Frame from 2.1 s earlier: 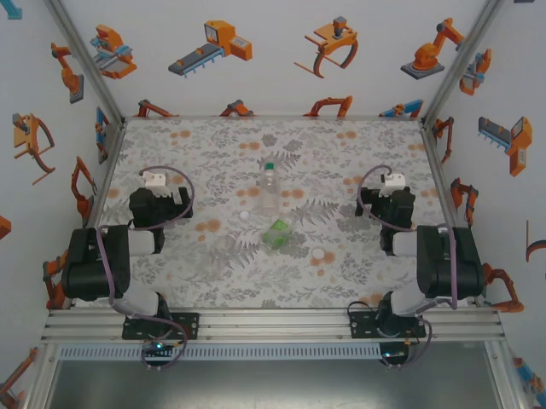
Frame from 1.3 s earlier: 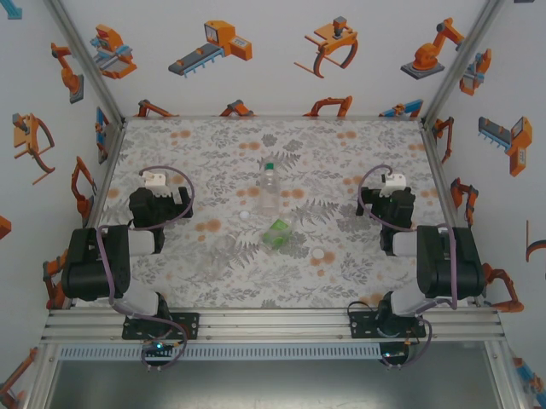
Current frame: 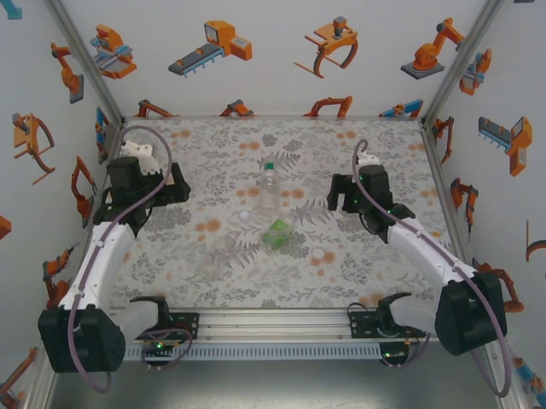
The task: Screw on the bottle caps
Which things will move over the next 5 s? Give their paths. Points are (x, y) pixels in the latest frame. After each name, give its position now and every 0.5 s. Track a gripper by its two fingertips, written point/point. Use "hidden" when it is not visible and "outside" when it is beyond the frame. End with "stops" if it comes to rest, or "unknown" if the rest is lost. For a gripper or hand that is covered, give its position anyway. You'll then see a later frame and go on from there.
clear bottle with green label: (278, 233) (278, 233) (278, 233) (278, 233) (283, 235) (296, 239) (310, 243) (307, 241) (305, 238) (304, 236) (304, 233)
robot's left gripper: (157, 178)/(186, 174) (159, 190)/(189, 189) (148, 191)/(178, 186) (146, 192)/(176, 186) (142, 191)/(172, 186) (143, 191)/(173, 186) (172, 190)/(200, 193) (223, 215)/(245, 227) (270, 233)/(290, 251) (291, 225)/(313, 243) (296, 218)/(317, 235)
robot's right gripper: (333, 185)/(356, 186) (299, 201)/(321, 207) (279, 199)/(303, 209) (279, 209)/(302, 219) (282, 218)/(301, 226) (295, 220)/(309, 226) (310, 217)/(325, 223) (305, 216)/(320, 222) (305, 213)/(319, 218) (302, 207)/(315, 213) (303, 205)/(315, 210)

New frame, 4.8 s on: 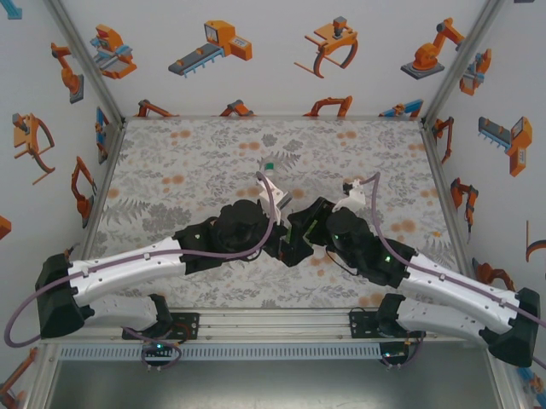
clear bottle with green label: (304, 233) (305, 232) (306, 232) (305, 231) (302, 234) (298, 225) (291, 215) (282, 218) (277, 215) (273, 213) (260, 208)
robot's left gripper: (294, 219)/(316, 236) (296, 220)/(315, 234) (299, 224)/(312, 234) (298, 230)/(311, 241) (298, 228)/(314, 244) (287, 200)/(304, 224) (279, 201)/(284, 236) (295, 204)/(292, 233) (297, 205)/(292, 228) (288, 209)/(286, 227) (263, 200)/(270, 215)
robot's right gripper: (302, 204)/(314, 210) (305, 205)/(316, 211) (305, 203)/(320, 211) (314, 204)/(330, 213) (316, 203)/(327, 210) (296, 194)/(310, 195) (286, 193)/(297, 180) (276, 202)/(282, 184) (284, 200)/(290, 181) (285, 204)/(296, 179) (312, 193)/(335, 180)

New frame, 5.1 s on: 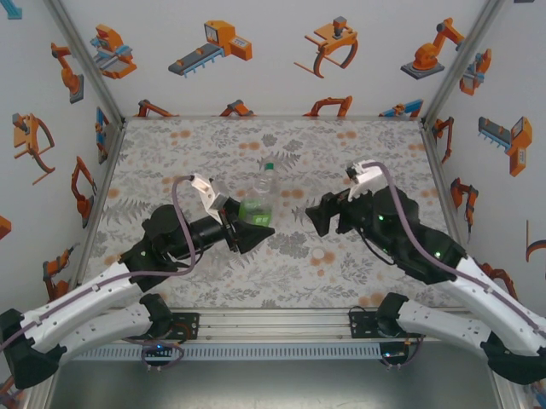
clear bottle with green label: (257, 207) (257, 211) (258, 212) (231, 216) (215, 220) (219, 221) (220, 221) (222, 223) (222, 222) (221, 220) (220, 218)
robot's left gripper: (262, 203)/(269, 218) (261, 210)/(268, 224) (262, 211)/(269, 225) (233, 207)/(242, 220) (217, 213)/(228, 225) (223, 214)/(233, 225) (220, 213)/(231, 224) (222, 215)/(232, 225) (227, 214)/(238, 225) (224, 213)/(235, 225) (223, 212)/(234, 223)
robot's right gripper: (312, 195)/(336, 185) (317, 229)/(334, 230) (317, 240)/(334, 241) (293, 217)/(307, 216) (302, 199)/(315, 198) (310, 199)/(325, 199) (308, 199)/(320, 198) (308, 199)/(317, 198) (284, 225)/(293, 222) (273, 255)/(283, 251) (273, 254)/(285, 250)

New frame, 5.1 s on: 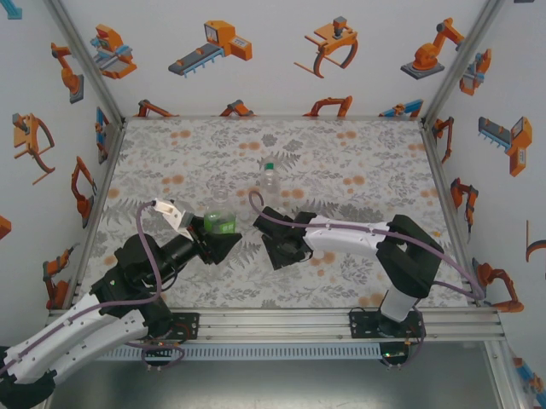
robot's right gripper: (273, 254)/(285, 250) (272, 255)/(284, 251) (272, 255)/(284, 251) (271, 255)/(283, 251) (270, 257)/(283, 253) (272, 254)/(280, 252) (277, 248)/(288, 248) (279, 247)/(290, 247) (283, 247)/(295, 246) (277, 248)/(292, 245) (277, 250)/(291, 247)

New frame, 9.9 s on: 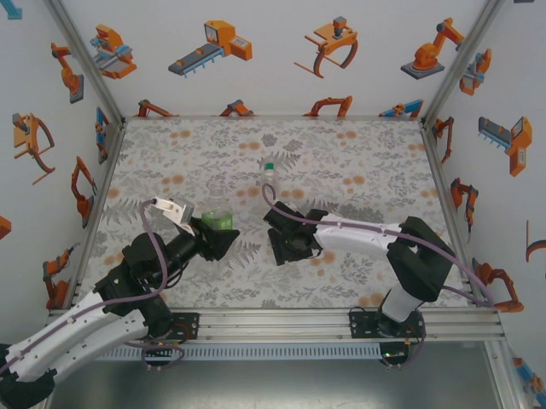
clear bottle with green label: (217, 217) (217, 216) (219, 217) (222, 218) (224, 216) (229, 208) (230, 201) (235, 200) (235, 200) (228, 202) (222, 208)
robot's left gripper: (219, 211)/(231, 219) (219, 211)/(231, 219) (221, 212)/(234, 219) (223, 211)/(235, 218) (226, 211)/(239, 218) (231, 208)/(243, 214) (232, 204)/(243, 207) (234, 204)/(245, 207) (234, 204)/(246, 207) (228, 205)/(239, 208) (221, 211)/(233, 214)
robot's right gripper: (277, 249)/(292, 246) (278, 251)/(293, 247) (279, 253)/(292, 250) (279, 253)/(290, 250) (279, 252)/(286, 251) (277, 252)/(283, 251) (280, 248)/(285, 249) (286, 244)/(293, 247) (294, 242)/(306, 245) (287, 241)/(303, 240) (282, 247)/(299, 243)

